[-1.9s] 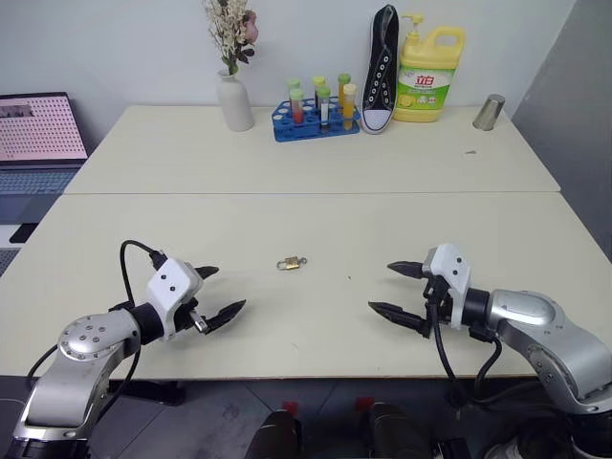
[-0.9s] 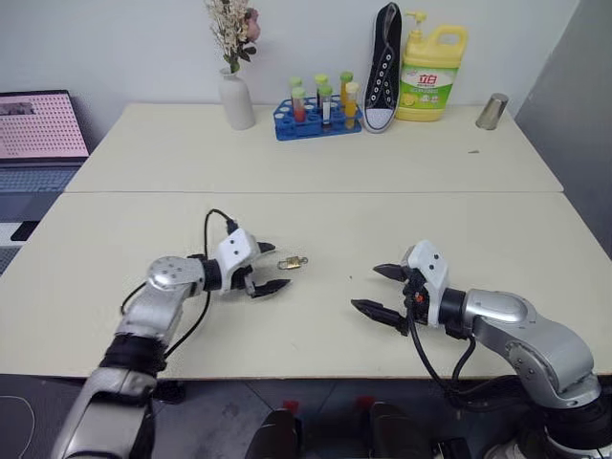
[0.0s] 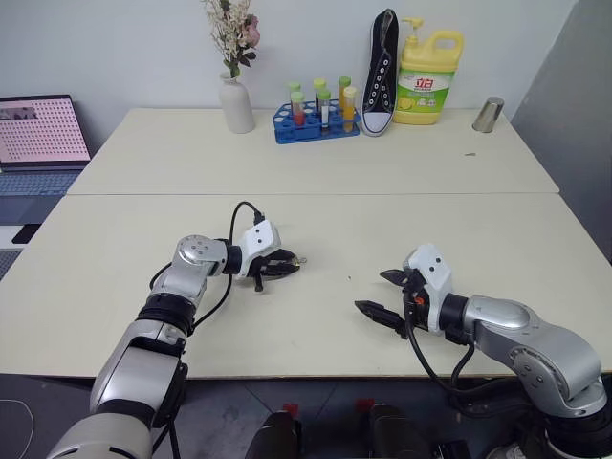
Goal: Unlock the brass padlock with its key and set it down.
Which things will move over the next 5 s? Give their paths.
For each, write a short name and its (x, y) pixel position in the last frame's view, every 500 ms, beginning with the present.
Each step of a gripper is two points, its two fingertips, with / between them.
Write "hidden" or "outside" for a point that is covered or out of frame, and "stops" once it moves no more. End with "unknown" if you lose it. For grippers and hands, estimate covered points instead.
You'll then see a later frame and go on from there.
brass padlock: (290, 263) (312, 278) (324, 277) (323, 280) (326, 282) stops
small silver key: (302, 261) (327, 277) (341, 277) (340, 280) (343, 283) stops
left gripper: (295, 255)/(300, 267) (322, 270)/(322, 285) (336, 268)/(335, 283) (335, 272)/(334, 286) (337, 274)/(336, 288) stops
right gripper: (380, 273)/(355, 302) (370, 277)/(350, 314) (356, 271)/(338, 300) (342, 276)/(336, 287) (344, 279)/(340, 285) (345, 284)/(342, 287) (346, 286)/(343, 289) (345, 286)/(343, 289) (346, 285)/(342, 290) (348, 279)/(340, 296) (351, 273)/(338, 302)

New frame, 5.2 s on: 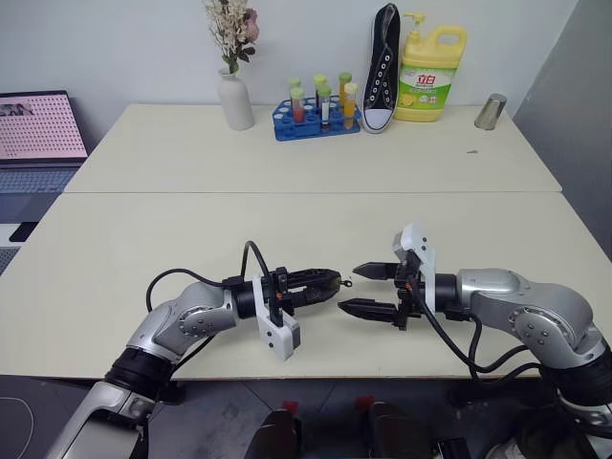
left gripper: (340, 274)/(338, 289) (341, 274)/(339, 289) (339, 273)/(338, 290) (308, 268)/(314, 291) (293, 266)/(302, 290) (314, 271)/(318, 285) (328, 276)/(329, 282) (327, 272)/(327, 277) (306, 275)/(307, 283) (292, 273)/(299, 310) (286, 273)/(300, 320)
right gripper: (352, 271)/(338, 304) (340, 269)/(326, 294) (335, 274)/(327, 283) (336, 271)/(331, 278) (337, 269)/(334, 276) (335, 272)/(331, 279) (334, 274)/(330, 281) (334, 275)/(331, 283) (335, 274)/(332, 283) (331, 282)/(329, 290) (354, 274)/(349, 298)

